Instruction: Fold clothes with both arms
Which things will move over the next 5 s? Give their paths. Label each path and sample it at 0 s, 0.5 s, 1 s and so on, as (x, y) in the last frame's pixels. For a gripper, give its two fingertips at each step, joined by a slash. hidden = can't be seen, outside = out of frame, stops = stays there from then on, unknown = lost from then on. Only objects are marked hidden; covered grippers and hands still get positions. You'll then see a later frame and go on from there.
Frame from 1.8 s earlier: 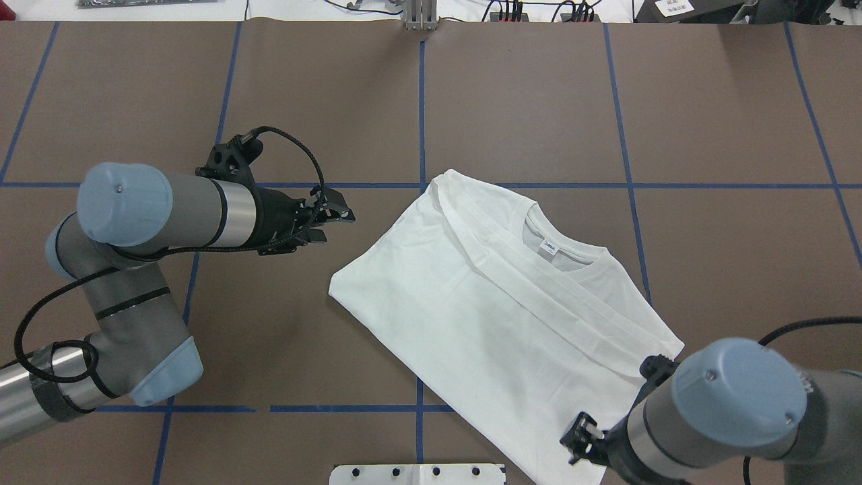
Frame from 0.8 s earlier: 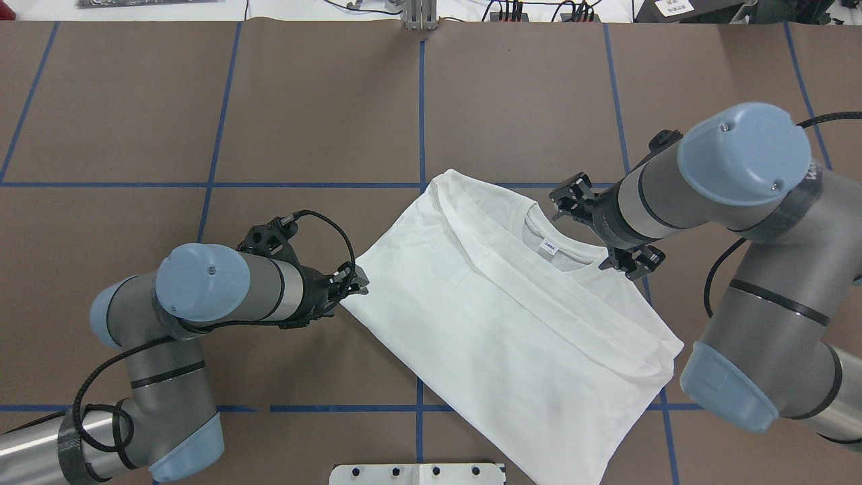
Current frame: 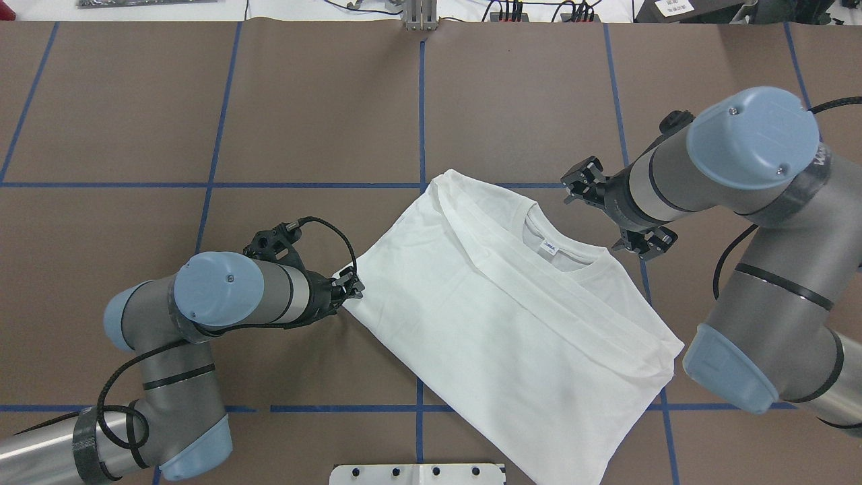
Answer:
white T-shirt: (509, 318) (499, 312) (471, 290) (426, 239) (409, 211) stops
robot's left gripper: (334, 307)/(358, 292) (339, 284)/(341, 283) (316, 214)/(317, 214) (327, 103)/(328, 103) (332, 66)/(334, 65) (300, 101)/(329, 88) (265, 134)/(298, 120) (247, 146)/(280, 132) (241, 151)/(274, 137) stops
robot's right gripper: (570, 201)/(614, 244) (572, 202)/(615, 244) (571, 202)/(615, 244) (566, 199)/(610, 241) (550, 202)/(594, 243) (504, 246)/(554, 272) (459, 279)/(513, 275) (432, 298)/(480, 278) (430, 317)/(476, 293) (453, 324)/(497, 297) (515, 334)/(559, 306)

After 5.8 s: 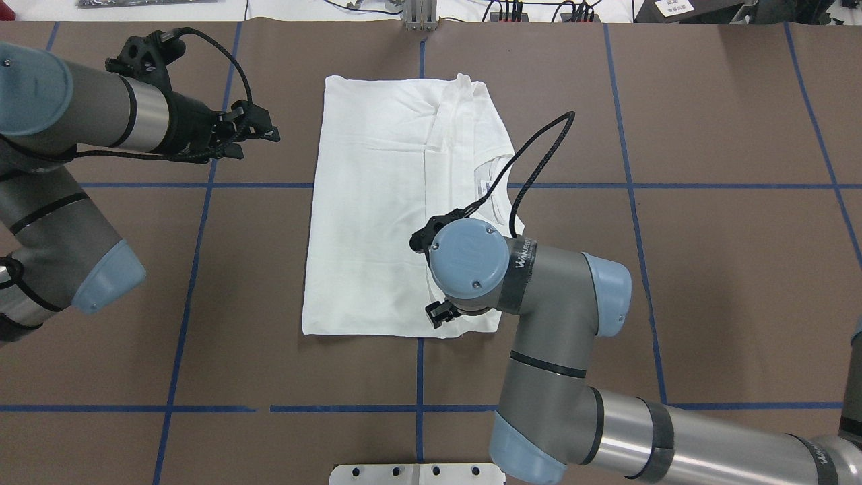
white T-shirt: (405, 209) (405, 209) (405, 209) (406, 209) (410, 211) (417, 217) stops
robot's right gripper: (453, 315)/(498, 288) (435, 309)/(468, 289) (437, 316)/(464, 300) (452, 309)/(452, 309) (484, 317)/(484, 317) (496, 323)/(503, 319) (515, 336)/(548, 317) (493, 311)/(540, 287) (461, 262)/(508, 241) (453, 230)/(497, 210) (490, 217)/(531, 195)

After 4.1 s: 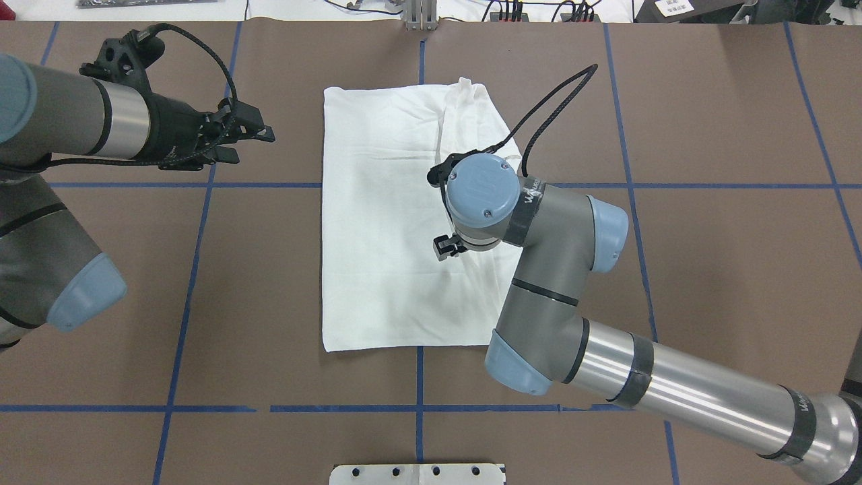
robot's right gripper: (455, 250)/(500, 230) (463, 225)/(506, 205) (495, 211)/(537, 189) (463, 199)/(508, 180) (443, 222)/(487, 203) (455, 226)/(498, 207) (494, 218)/(537, 198) (500, 226)/(549, 213) (476, 261)/(526, 280) (477, 297)/(516, 333) (488, 319)/(524, 353)

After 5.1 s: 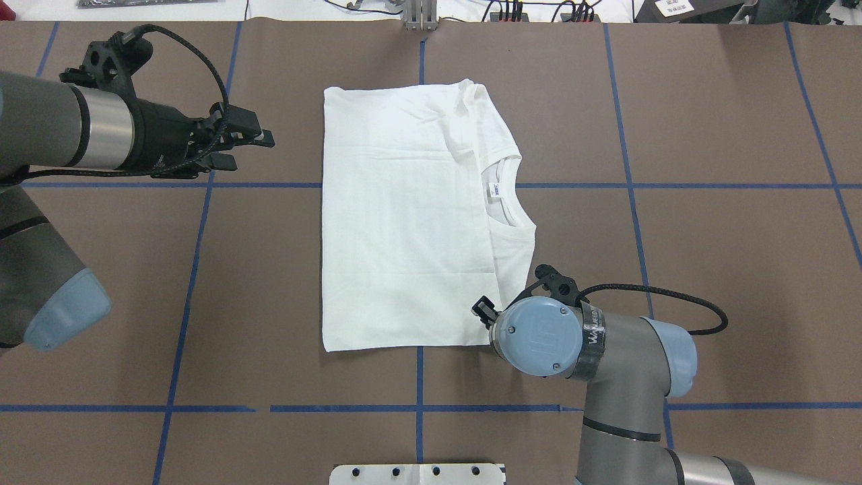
white T-shirt: (420, 220) (420, 220) (420, 220) (420, 220) (420, 220) (424, 227) (429, 236) (432, 243) stops
robot's left gripper: (236, 161)/(270, 140) (236, 162)/(270, 140) (236, 162)/(270, 140) (236, 162)/(271, 140) (237, 163)/(271, 140) (252, 183)/(285, 158) (322, 304)/(353, 275) (319, 367)/(352, 341) (322, 381)/(353, 358) (334, 379)/(343, 371) (340, 376)/(340, 375)
robot's right gripper: (488, 320)/(523, 353) (493, 314)/(522, 340) (494, 310)/(523, 336) (491, 311)/(517, 335) (498, 322)/(502, 325) (500, 324)/(502, 326) (508, 343)/(511, 345) (513, 347)/(515, 348) stops

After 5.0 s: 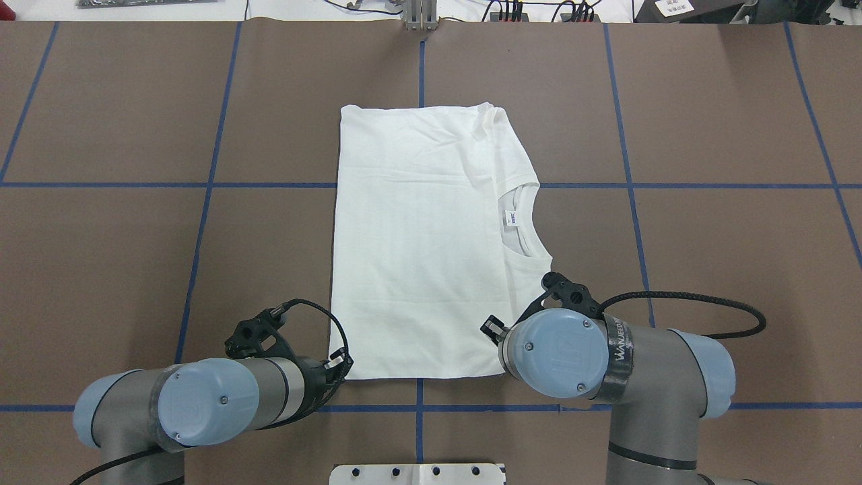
white T-shirt: (434, 245) (434, 268) (435, 277) (432, 250) (431, 231) (431, 224) stops
robot's left gripper: (339, 375)/(340, 375) (348, 397)/(348, 397) (349, 389)/(350, 389) (336, 273)/(336, 273) (331, 200)/(332, 200) (337, 173)/(337, 173) (297, 137)/(319, 125) (268, 133)/(311, 114) (207, 141)/(254, 139) (32, 119)/(80, 139) outside
robot's right gripper: (511, 351)/(514, 353) (507, 372)/(509, 374) (518, 380)/(520, 382) (517, 290)/(519, 292) (499, 206)/(501, 208) (488, 169)/(491, 170) (508, 127)/(527, 135) (545, 113)/(590, 127) (635, 116)/(682, 129) (778, 134)/(829, 140) outside

